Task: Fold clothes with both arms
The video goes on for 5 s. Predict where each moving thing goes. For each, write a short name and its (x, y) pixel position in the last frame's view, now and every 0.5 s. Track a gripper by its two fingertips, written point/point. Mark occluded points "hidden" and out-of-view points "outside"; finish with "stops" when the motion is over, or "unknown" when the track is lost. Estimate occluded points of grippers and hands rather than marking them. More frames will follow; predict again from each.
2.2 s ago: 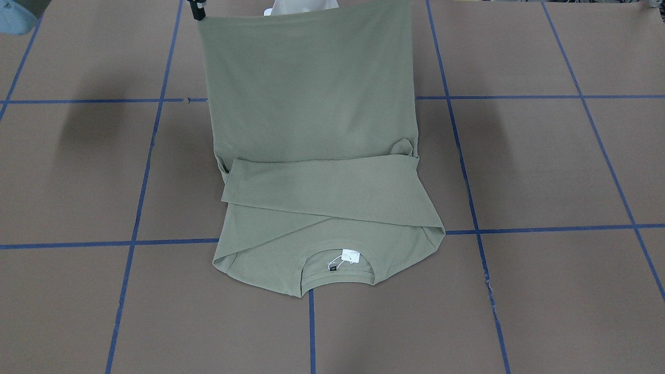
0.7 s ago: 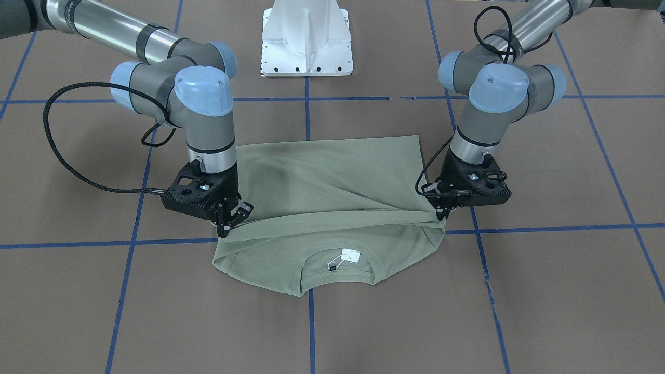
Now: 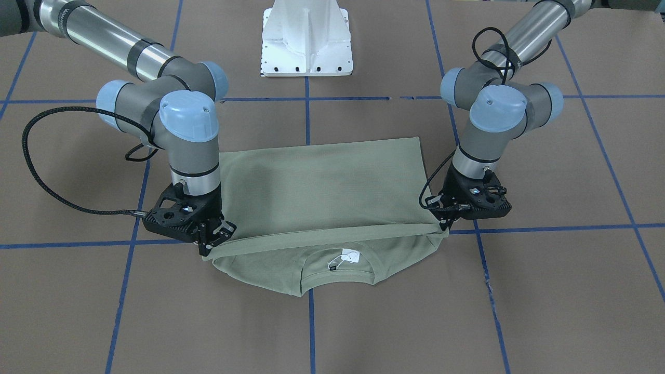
green T-shirt: (325, 210) (325, 210) (325, 211) (325, 211) (325, 211) (325, 211) (326, 211) (341, 221) (381, 246) (390, 253) (399, 260)
robot's left gripper: (444, 228)/(443, 228) (452, 216)/(429, 214) (460, 168)/(425, 162) (434, 147)/(409, 143) (421, 146)/(405, 144) (414, 146)/(400, 144) (409, 144)/(408, 144) (454, 177)/(453, 177) (502, 265)/(501, 265) (522, 321)/(519, 321) (534, 313)/(498, 309)
robot's right gripper: (206, 253)/(206, 253) (226, 249)/(203, 244) (236, 235)/(194, 231) (237, 234)/(195, 230) (238, 234)/(196, 230) (237, 234)/(196, 230) (238, 234)/(196, 230) (239, 233)/(197, 229) (240, 232)/(199, 228) (242, 232)/(201, 227) (277, 224)/(237, 219)

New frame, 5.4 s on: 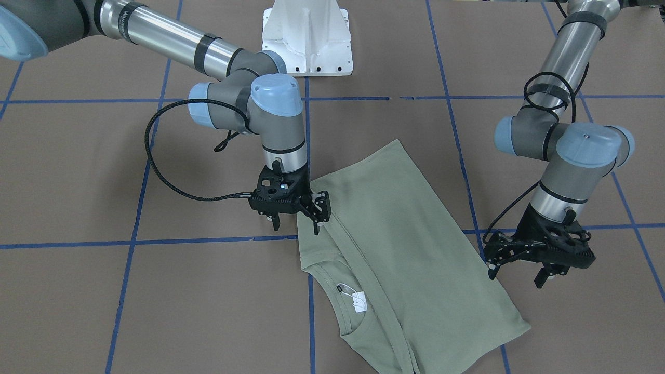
green T-shirt: (406, 266) (406, 266) (406, 266) (406, 266) (394, 257) (381, 248) (368, 238) (351, 224) (334, 210) (329, 206) (329, 206)
robot's left gripper: (535, 286)/(492, 278) (532, 281)/(489, 273) (532, 281)/(489, 272) (531, 280)/(489, 272) (527, 278)/(486, 270) (524, 277)/(483, 270) (521, 276)/(480, 268) (520, 275)/(479, 268) stops
robot's right gripper: (315, 233)/(278, 228) (317, 234)/(290, 229) (316, 229)/(294, 225) (315, 229)/(294, 225) (307, 226)/(307, 226) (301, 209)/(300, 209) (277, 145)/(276, 145) (263, 125)/(262, 125) (277, 122)/(260, 123) (298, 120)/(265, 127) (293, 125)/(267, 133)

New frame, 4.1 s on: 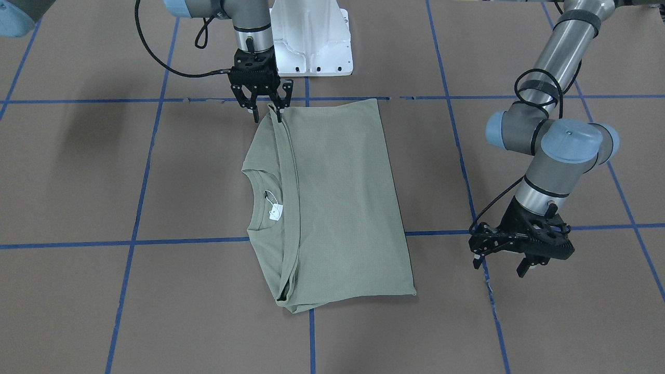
robot's left gripper: (517, 274)/(476, 266) (517, 274)/(476, 266) (514, 273)/(474, 266) (512, 272)/(472, 265) (511, 272)/(472, 265) (511, 272)/(471, 264) (511, 272)/(471, 264) (508, 271)/(468, 263) (507, 270)/(468, 263) (508, 270)/(468, 263) (496, 261)/(458, 253)
robot's right gripper: (285, 121)/(262, 123) (297, 120)/(265, 129) (290, 128)/(271, 134) (286, 130)/(278, 133) (289, 129)/(277, 132) (290, 128)/(279, 132) (285, 130)/(285, 130) (278, 135)/(278, 135) (254, 130)/(254, 130) (259, 120)/(258, 120) (282, 122)/(254, 125)

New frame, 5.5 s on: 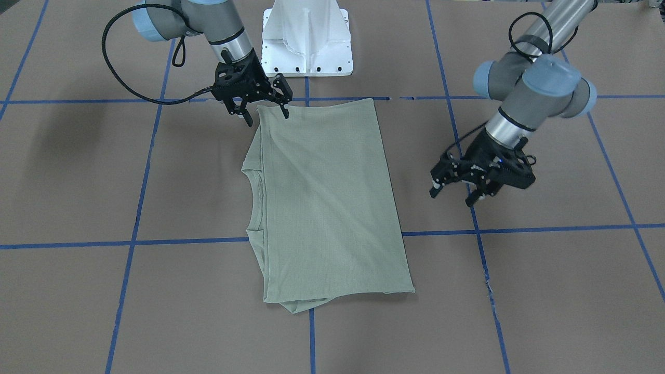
robot's left gripper: (457, 187)/(425, 177) (415, 123)/(389, 118) (390, 110)/(372, 111) (378, 108)/(360, 109) (376, 107)/(357, 109) (373, 106)/(355, 107) (364, 109)/(356, 109) stops
robot's right gripper: (281, 117)/(249, 124) (269, 121)/(238, 125) (269, 122)/(239, 126) (269, 122)/(239, 126) (269, 123)/(239, 127) (270, 122)/(240, 127) (270, 123)/(241, 126) (287, 120)/(258, 116) (285, 125)/(257, 118) (284, 125)/(256, 119) (281, 128)/(257, 123)

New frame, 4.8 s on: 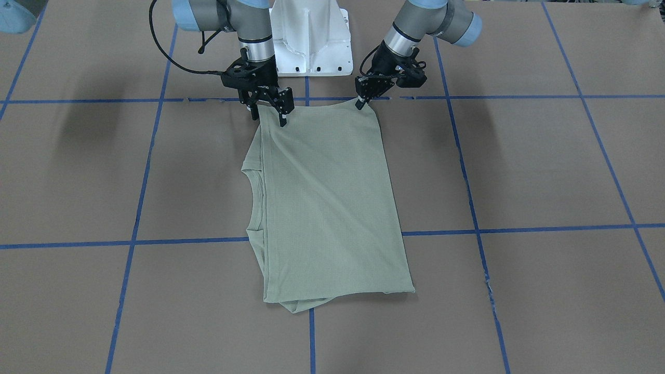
green T-shirt: (327, 205) (328, 205) (328, 205) (327, 187) (324, 152) (323, 138) (326, 166) (327, 172) (328, 178) stops
robot's left gripper: (360, 109)/(358, 109) (360, 109)/(358, 109) (360, 109)/(358, 109) (359, 101)/(358, 101) (363, 34)/(361, 34) (367, 51)/(365, 50) (378, 110)/(376, 110) (385, 149)/(383, 149) (389, 170)/(387, 170) (391, 184)/(389, 184) (396, 193)/(391, 194)
robot's right gripper: (282, 127)/(257, 121) (279, 129)/(259, 124) (272, 128)/(267, 127) (274, 118)/(272, 118) (267, 64)/(265, 64) (270, 85)/(268, 85) (277, 134)/(274, 133) (286, 164)/(283, 164) (286, 195)/(283, 194) (284, 200)/(282, 199) (292, 211)/(281, 208)

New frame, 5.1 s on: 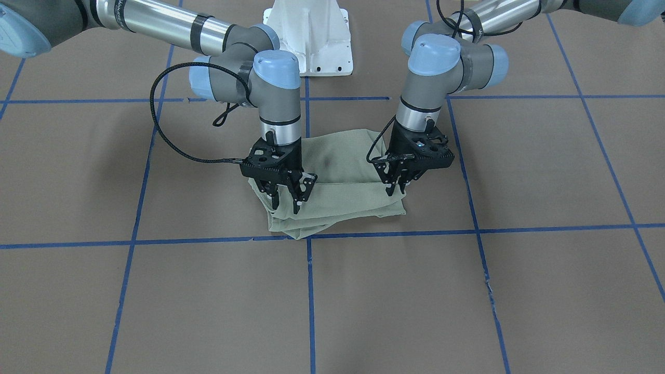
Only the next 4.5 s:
robot's left gripper: (398, 194)/(389, 194) (418, 190)/(382, 188) (420, 190)/(383, 188) (420, 190)/(383, 188) (419, 190)/(383, 188) (420, 190)/(383, 188) (417, 189)/(381, 187) (394, 168)/(360, 167) (377, 149)/(348, 148) (368, 145)/(356, 144)
robot's right gripper: (294, 213)/(278, 209) (310, 208)/(272, 202) (319, 183)/(283, 180) (315, 182)/(280, 182) (302, 205)/(265, 204) (288, 245)/(247, 244) (297, 246)/(255, 247) (302, 242)/(260, 244) stops

